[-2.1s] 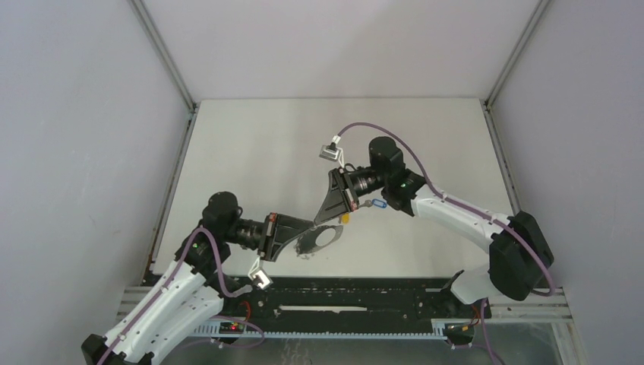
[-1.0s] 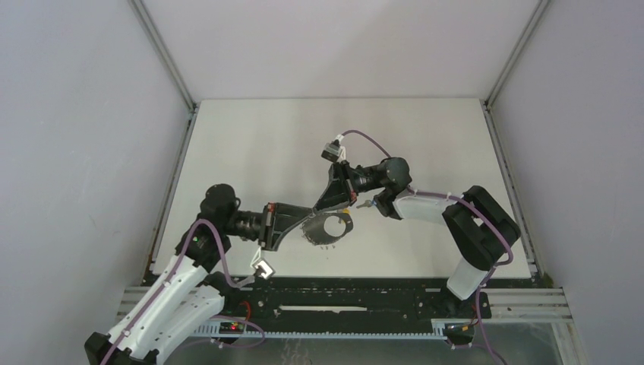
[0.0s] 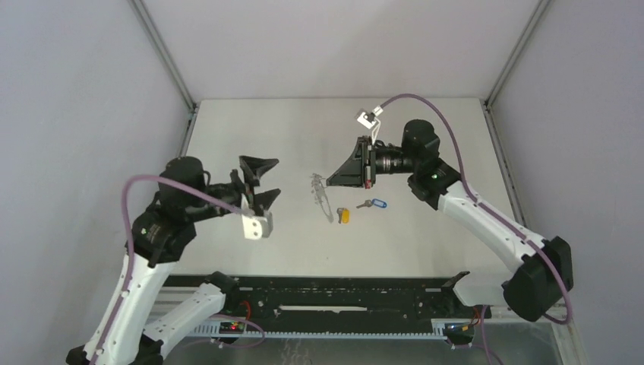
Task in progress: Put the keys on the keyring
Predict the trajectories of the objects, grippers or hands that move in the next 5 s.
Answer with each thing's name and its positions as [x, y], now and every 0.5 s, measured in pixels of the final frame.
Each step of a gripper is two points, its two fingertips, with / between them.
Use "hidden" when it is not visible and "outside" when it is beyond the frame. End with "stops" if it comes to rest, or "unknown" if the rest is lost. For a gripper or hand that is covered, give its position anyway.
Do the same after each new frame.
metal keyring plate with small rings: [321, 197] [321, 223] [310, 230] [306, 230] [303, 231] [302, 235] [305, 243] [296, 249] [302, 250] [312, 233] [306, 240]
robot's left gripper: [279, 163]/[281, 190] [298, 189]/[300, 209] [301, 201]/[300, 216] [303, 209]/[303, 219] [304, 212]/[304, 218] [304, 217]/[304, 217] [300, 221]/[300, 221] [293, 238]/[293, 238] [293, 239]/[293, 239] [303, 217]/[303, 217] [307, 215]/[307, 215]
robot's right gripper: [326, 182]/[326, 182] [323, 196]/[323, 196] [317, 210]/[317, 210] [312, 215]/[312, 215] [309, 216]/[309, 216] [306, 215]/[306, 215] [306, 213]/[307, 210] [330, 209]/[333, 200] [339, 209]/[345, 197] [334, 214]/[339, 197] [326, 218]/[326, 197]

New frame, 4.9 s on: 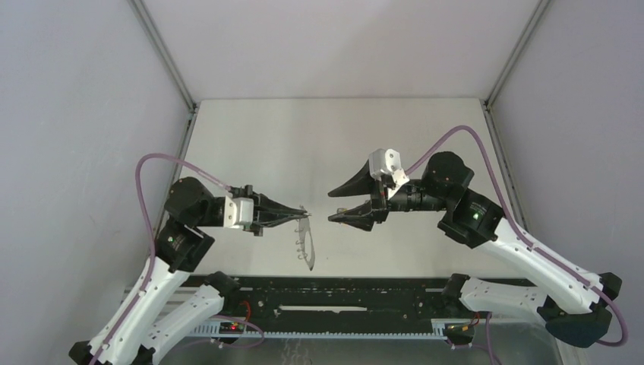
metal keyring plate with small rings: [305, 240] [313, 237] [318, 239] [316, 236] [315, 237] [313, 241] [310, 242] [308, 241] [307, 240] [313, 245] [314, 244]
robot's left gripper: [307, 214]/[307, 214] [309, 219]/[309, 219] [309, 218]/[309, 218] [309, 217]/[309, 217] [309, 214]/[309, 214] [306, 210]/[306, 219] stops
robot's right gripper: [328, 217]/[328, 195] [317, 222]/[314, 206] [314, 224]/[313, 214] [312, 222]/[312, 215] [310, 216]/[310, 216] [311, 217]/[311, 217] [311, 219]/[311, 219] stops

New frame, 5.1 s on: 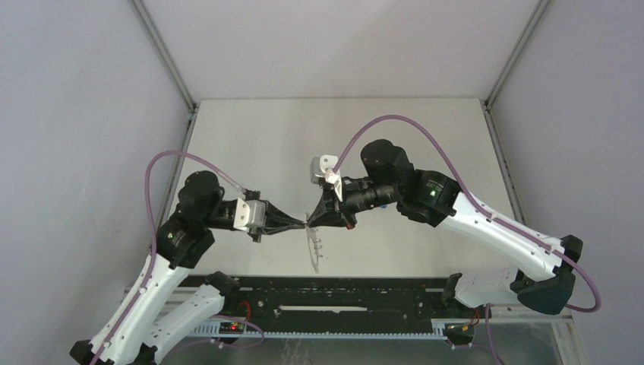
metal keyring plate with small rings: [314, 244] [309, 244] [302, 249] [304, 240] [306, 247] [303, 246] [303, 243] [306, 246] stops
key with yellow tag: hidden [343, 215] [343, 215] [343, 215] [343, 215] [343, 215] [343, 215] [338, 217] [327, 220] [330, 235] [341, 238]
robot's right gripper: [308, 222]/[308, 222] [312, 224]/[312, 211] [353, 197]/[363, 190] [348, 208]/[357, 204] [343, 205]/[349, 201] [343, 209]/[349, 206] [343, 208]/[346, 206] [342, 211]/[342, 211] [333, 212]/[333, 212] [330, 227]/[330, 227] [347, 239]/[347, 239]

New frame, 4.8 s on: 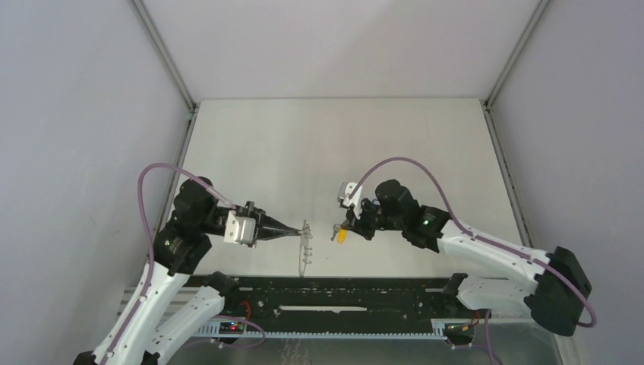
key with yellow tag: [340, 234] [343, 246] [343, 246] [343, 246] [342, 241] [341, 237] [334, 236] [323, 238] [317, 238] [313, 237] [311, 237]
robot's right gripper: [341, 226]/[341, 226] [343, 238]/[345, 236] [345, 238]/[349, 233] [344, 238]/[348, 233] [343, 239]/[345, 236] [343, 236]/[343, 236] [341, 225]/[341, 225] [325, 234]/[325, 234] [315, 235]/[315, 235] [312, 235]/[312, 235] [311, 238]/[311, 238]

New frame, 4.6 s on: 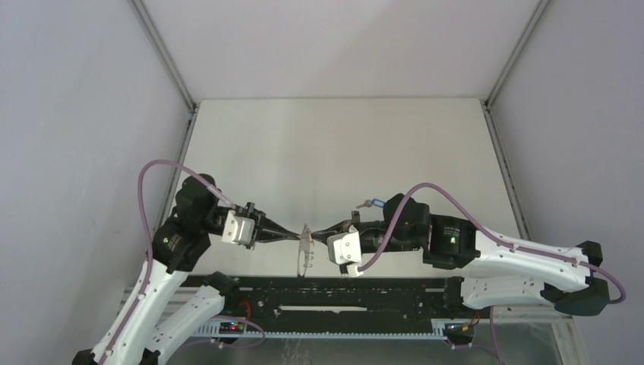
key with yellow tag: [312, 237] [311, 237] [310, 238] [308, 240] [307, 242] [318, 230] [323, 227] [320, 235] [318, 239] stops
robot's right gripper: [311, 236]/[311, 236] [311, 239]/[311, 239] [310, 239]/[310, 239] [308, 239]/[308, 239] [307, 236]/[307, 236] [314, 219]/[314, 219] [324, 229]/[324, 229] [323, 234]/[323, 234] [319, 239]/[319, 239] stops

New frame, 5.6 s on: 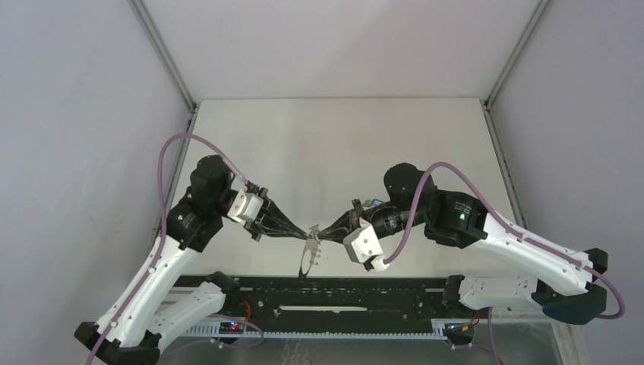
metal keyring plate with small rings: [310, 252] [309, 253] [310, 254] [312, 255] [311, 254] [311, 253] [313, 243] [314, 232] [313, 226] [310, 221] [302, 217]
key with yellow tag: [316, 236] [315, 235] [314, 232] [313, 230] [312, 232] [311, 232] [309, 217] [306, 204] [304, 197] [299, 203] [287, 247]
robot's left gripper: [306, 238]/[306, 238] [307, 237]/[307, 237] [307, 236]/[307, 236] [307, 235]/[307, 235] [307, 236]/[307, 236] [307, 235]/[307, 235] [309, 222]/[309, 222] [309, 206]/[309, 206] [305, 200]/[305, 200] [301, 201]/[301, 201] [300, 209]/[300, 209]
robot's right gripper: [318, 237]/[318, 237] [316, 235]/[316, 235] [315, 234]/[315, 234] [311, 233]/[311, 233] [307, 230]/[307, 230] [301, 226]/[301, 226] [300, 215]/[299, 213] [296, 200]/[293, 192] [291, 191]/[288, 181] [294, 177]/[292, 158] [307, 155]/[307, 136]

